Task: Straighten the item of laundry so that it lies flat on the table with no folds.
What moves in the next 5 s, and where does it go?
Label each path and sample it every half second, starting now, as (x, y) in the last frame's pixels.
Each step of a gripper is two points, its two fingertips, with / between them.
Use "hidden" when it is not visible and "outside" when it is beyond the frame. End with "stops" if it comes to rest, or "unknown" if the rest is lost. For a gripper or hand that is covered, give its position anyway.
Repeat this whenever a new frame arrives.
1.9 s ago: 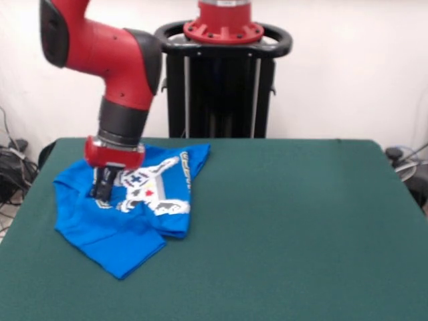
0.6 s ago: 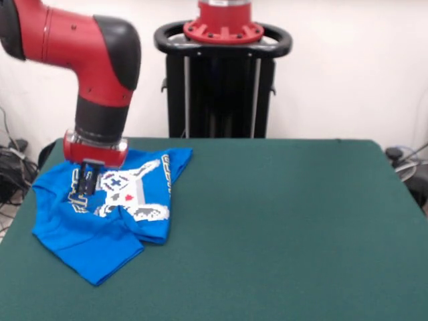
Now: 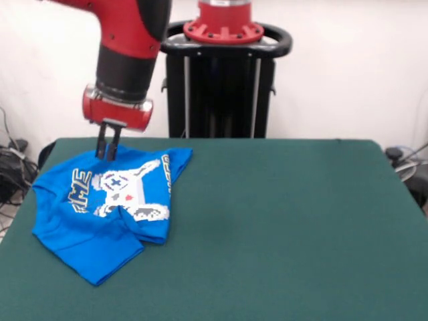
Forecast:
gripper: (111, 160)/(111, 160) (161, 156)/(161, 156) (214, 156)/(214, 156) (237, 158)/(221, 160) (221, 138)/(205, 137) (198, 138)/(182, 136) (198, 152)/(182, 151) (197, 152)/(181, 151) (197, 153)/(187, 153) (196, 153)/(196, 153) (200, 155)/(200, 155)

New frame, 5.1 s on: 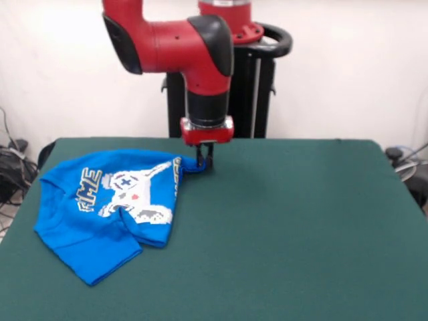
blue printed T-shirt: (110, 206) (118, 210) (125, 211) (152, 203) (189, 189) (217, 177) (233, 174) stops
gripper: (208, 163)/(208, 163) (226, 177)/(226, 177) (235, 174)/(235, 174) (264, 147)/(264, 147) (276, 115)/(276, 115) (300, 115)/(300, 115) (325, 119)/(325, 119) (328, 122)/(328, 122) (309, 123)/(304, 124) (311, 122)/(294, 125) (307, 122)/(289, 124)

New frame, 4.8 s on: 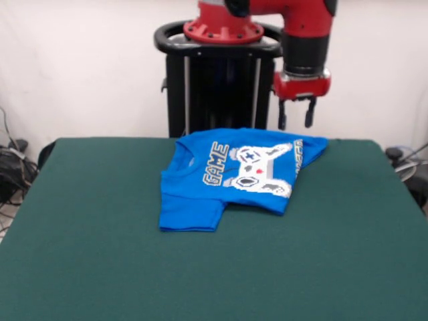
gripper: (307, 122)/(289, 125) (307, 122)/(289, 124) (299, 125)/(280, 126) (282, 132)/(263, 132) (280, 139)/(261, 140) (280, 143)/(261, 144) (275, 144)/(256, 144) (275, 145)/(256, 146) (275, 145)/(256, 146) (264, 146)/(245, 146) (265, 142)/(246, 142)

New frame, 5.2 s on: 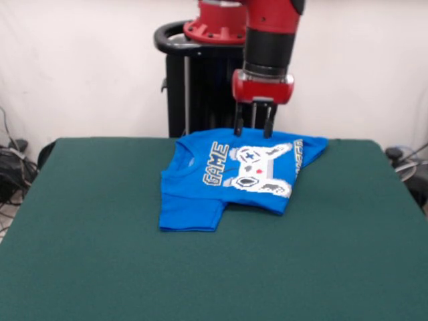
gripper: (266, 135)/(246, 135) (258, 133)/(238, 132) (253, 139)/(233, 138) (238, 146)/(219, 145) (228, 166)/(209, 165) (223, 172)/(203, 171) (219, 187)/(200, 185) (216, 191)/(198, 191) (206, 191)/(206, 191) (203, 192)/(203, 192) (201, 192)/(201, 192)

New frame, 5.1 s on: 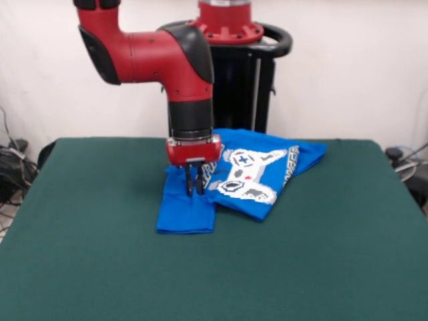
blue printed T-shirt: (231, 176) (227, 178) (201, 196) (174, 207) (170, 210) (181, 209) stops
gripper: (201, 192)/(201, 192) (200, 193)/(200, 193) (169, 210)/(169, 210) (124, 218)/(124, 218) (135, 223)/(132, 223) (181, 216)/(159, 215) (257, 188)/(236, 187) (255, 189)/(235, 187) (208, 191)/(188, 187) (164, 190)/(143, 184) (169, 222)/(147, 217)

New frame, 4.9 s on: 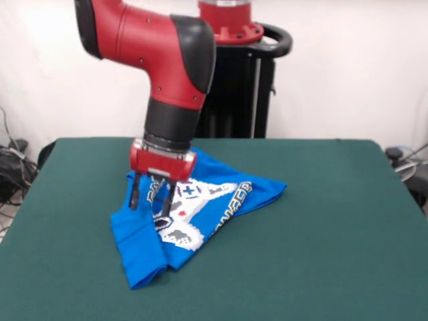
blue printed T-shirt: (183, 209) (183, 210) (183, 210) (183, 210) (183, 210) (184, 209) (185, 208) (187, 204) (184, 201) stops
gripper: (165, 213)/(143, 208) (184, 243)/(161, 239) (180, 250)/(157, 246) (166, 251)/(142, 248) (134, 243)/(109, 239) (135, 241)/(111, 238) (142, 246)/(119, 243) (148, 239)/(127, 236) (130, 225)/(110, 219) (115, 224)/(96, 217) (113, 224)/(94, 217)

